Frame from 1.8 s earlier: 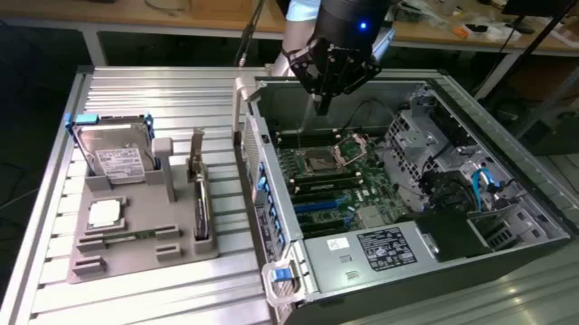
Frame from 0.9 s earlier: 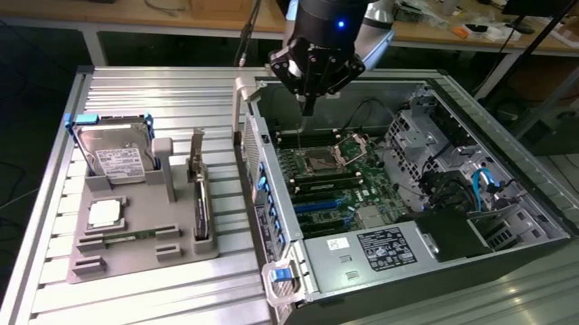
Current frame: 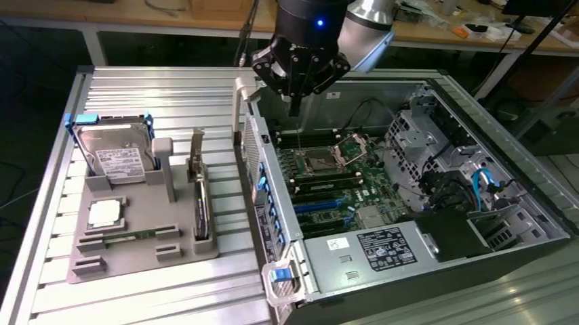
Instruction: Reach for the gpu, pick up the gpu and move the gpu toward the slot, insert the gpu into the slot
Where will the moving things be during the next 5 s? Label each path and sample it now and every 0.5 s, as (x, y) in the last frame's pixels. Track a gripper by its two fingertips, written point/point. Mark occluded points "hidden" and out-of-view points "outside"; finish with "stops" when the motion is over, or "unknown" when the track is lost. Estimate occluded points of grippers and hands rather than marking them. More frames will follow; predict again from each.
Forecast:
gripper: (293, 111)/(293, 111) (286, 111)/(286, 111) (279, 112)/(279, 112) (272, 112)/(272, 112) (262, 113)/(261, 113) (251, 113)/(251, 113) (243, 114)/(243, 114) (237, 114)/(236, 114) (229, 115)/(229, 115) (223, 116)/(223, 116) (216, 117)/(216, 117)

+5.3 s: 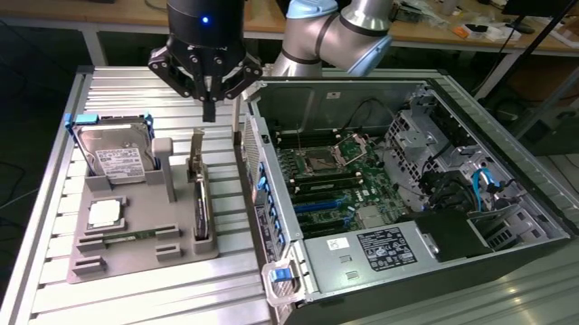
gripper: (212, 117)/(212, 117) (205, 117)/(205, 117) (198, 118)/(198, 118) (193, 118)/(193, 118) (193, 118)/(192, 118) (192, 119)/(192, 119) (192, 119)/(192, 119) (195, 120)/(189, 120) (206, 118)/(177, 120) (209, 122)/(175, 124) (209, 128)/(175, 130)

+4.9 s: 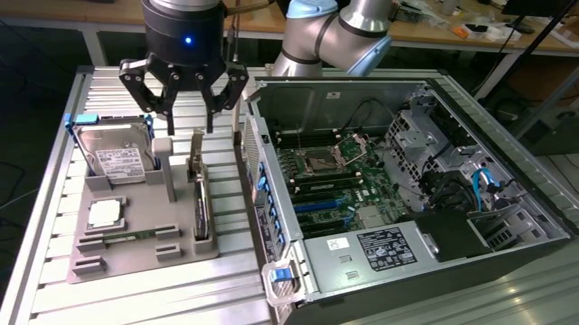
gripper: (209, 127)/(175, 129) (209, 134)/(175, 137) (209, 142)/(176, 144) (210, 148)/(177, 151) (210, 153)/(178, 156) (211, 158)/(179, 161) (211, 164)/(180, 167) (211, 169)/(180, 173) (212, 176)/(181, 179) (214, 181)/(184, 184) (216, 185)/(187, 188)

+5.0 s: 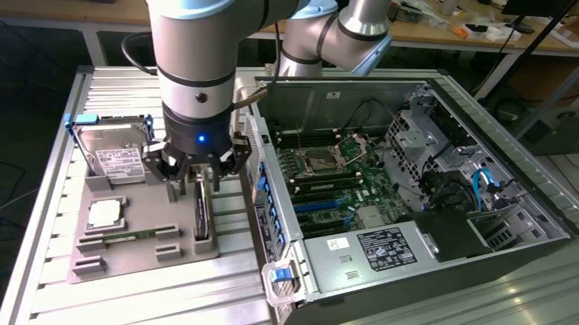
gripper: (216, 185)/(187, 188) (217, 189)/(188, 192) (218, 192)/(189, 196) (218, 196)/(189, 200) (218, 196)/(189, 200) (218, 196)/(189, 200) (212, 198)/(196, 200) stops

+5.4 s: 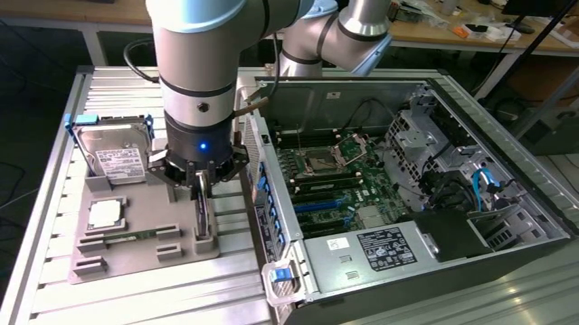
graphics card: (201, 190) (201, 187) (201, 185) (201, 181) (200, 177) (199, 173) (199, 169) (199, 164) (198, 157) (198, 149) (197, 142)
gripper: (209, 193)/(197, 194) (209, 190)/(197, 191) (208, 186)/(197, 187) (208, 182)/(196, 183) (208, 177)/(196, 179) (207, 173)/(195, 174) (207, 168)/(195, 170) (207, 163)/(194, 165) (206, 157)/(193, 158) (206, 147)/(192, 148) (205, 136)/(191, 137)

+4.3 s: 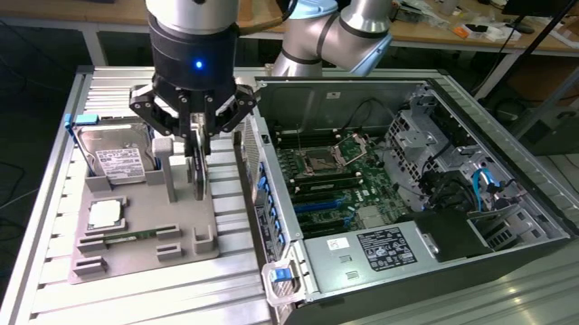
graphics card: (198, 153) (197, 145) (197, 137) (196, 129) (196, 121) (200, 114) (212, 112) (223, 112) (234, 113) (244, 113) (254, 113)
gripper: (206, 151)/(192, 152) (205, 140)/(191, 141) (205, 130)/(190, 131) (204, 120)/(189, 121) (204, 110)/(188, 111) (204, 103)/(188, 103) (220, 103)/(204, 103) (230, 103)/(215, 103) (241, 103)/(226, 103) (251, 103)/(236, 104) (262, 104)/(248, 105)

